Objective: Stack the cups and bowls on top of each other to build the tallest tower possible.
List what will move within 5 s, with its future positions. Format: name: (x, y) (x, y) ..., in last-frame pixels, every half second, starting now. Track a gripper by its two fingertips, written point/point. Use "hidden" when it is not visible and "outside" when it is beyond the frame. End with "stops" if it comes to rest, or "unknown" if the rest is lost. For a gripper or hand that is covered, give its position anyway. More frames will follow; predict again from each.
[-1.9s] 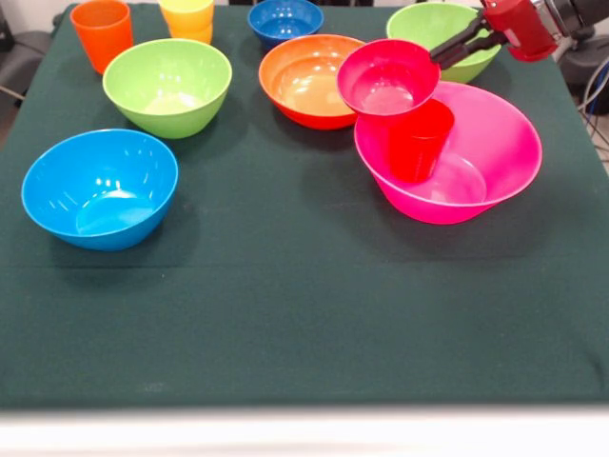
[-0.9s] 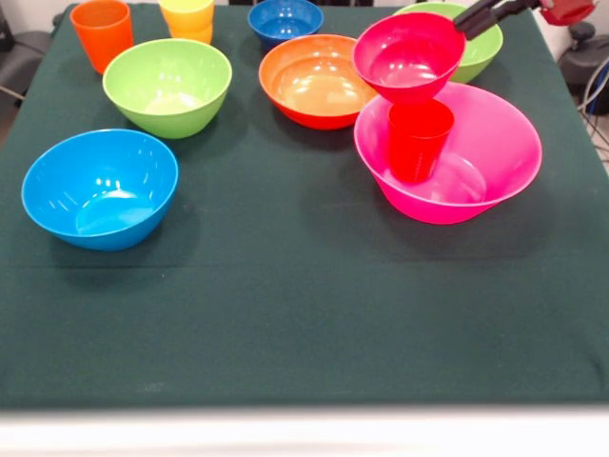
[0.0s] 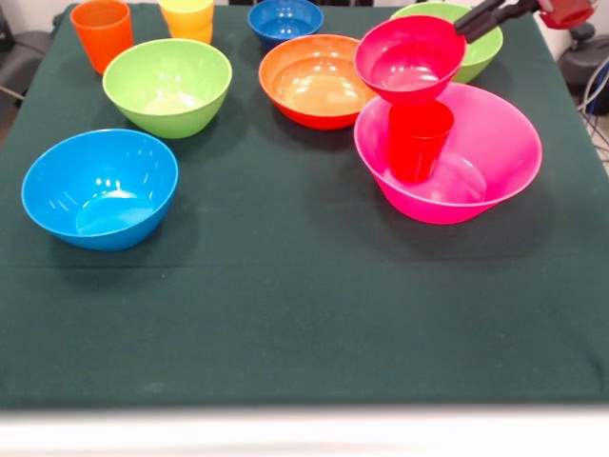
small pink bowl: (410, 60) (418, 65) (430, 61) (434, 58) (432, 60) (433, 65) (425, 86) (426, 92) stops
gripper: (461, 40)/(461, 40) (463, 48)/(463, 48) (479, 41)/(479, 41) (480, 42)/(480, 42) (479, 43)/(479, 43) (478, 48)/(478, 48) (481, 57)/(473, 41) (482, 59)/(472, 39) (482, 59)/(472, 39) (488, 69)/(478, 49) (502, 76)/(490, 56)

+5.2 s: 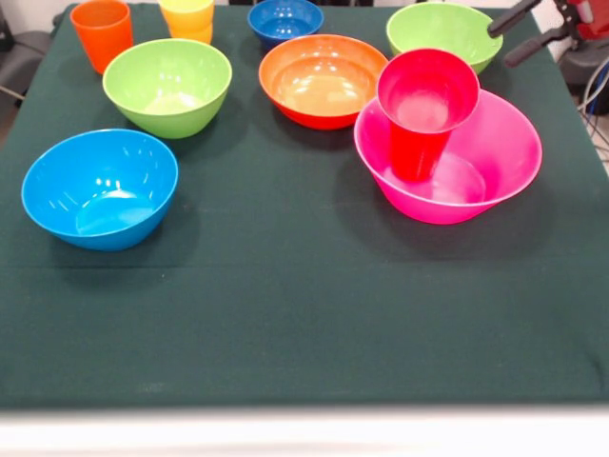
gripper: (507, 65)/(494, 42) (491, 48)/(474, 21) (467, 58)/(445, 32) (449, 74)/(426, 50) (441, 88)/(417, 67) (428, 97)/(404, 79) (425, 93)/(400, 75) (436, 84)/(411, 65) (429, 89)/(404, 71) (423, 91)/(397, 74) (427, 95)/(401, 79)

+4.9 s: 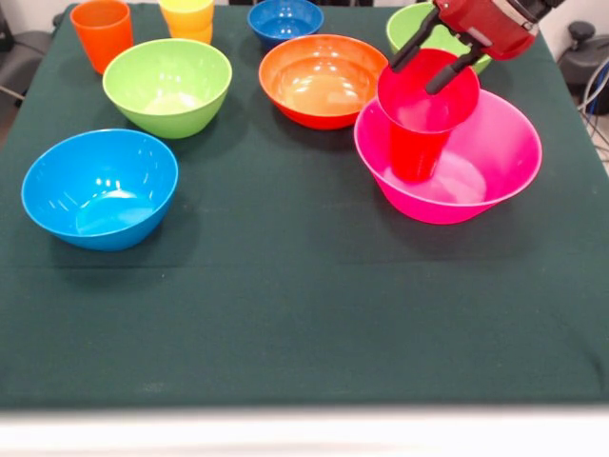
small pink bowl: (428, 91) (428, 91) (428, 91) (428, 91) (430, 89) (432, 82) (427, 71) (441, 91) (489, 150) (475, 153) (477, 152)
red cup: (420, 139) (420, 139) (420, 139) (420, 139) (421, 138) (425, 133) (428, 123) (437, 138) (455, 161) (446, 163) (447, 161)
gripper: (425, 93)/(399, 75) (434, 100)/(408, 85) (439, 104)/(413, 90) (439, 108)/(413, 95) (437, 106)/(412, 92) (423, 85)/(398, 72) (414, 76)/(389, 63) (413, 53)/(389, 40) (415, 32)/(391, 18) (421, 25)/(396, 9) (431, 38)/(403, 24)

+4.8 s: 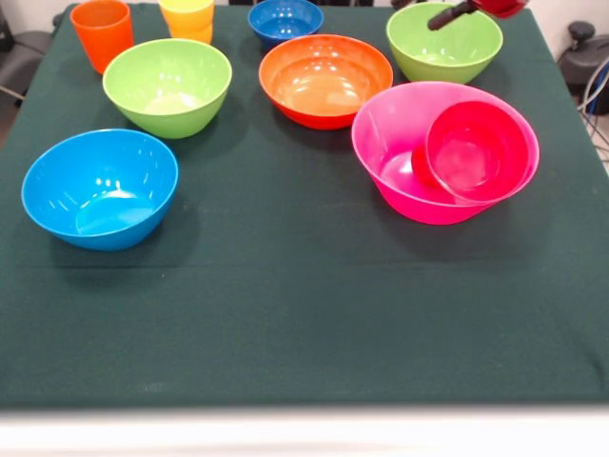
small pink bowl: (478, 151) (475, 152) (477, 151) (478, 151) (473, 151) (476, 151) (478, 150) (488, 153) (455, 168) stops
red cup: (447, 161) (446, 162) (447, 161) (447, 161) (444, 162) (446, 161) (447, 161) (452, 154) (439, 146) stops
gripper: (427, 29)/(400, 14) (425, 67)/(394, 54) (433, 113)/(400, 102) (437, 117)/(405, 106) (438, 117)/(405, 106) (438, 117)/(405, 106) (442, 117)/(409, 107) (522, 91)/(483, 85) outside outside outside

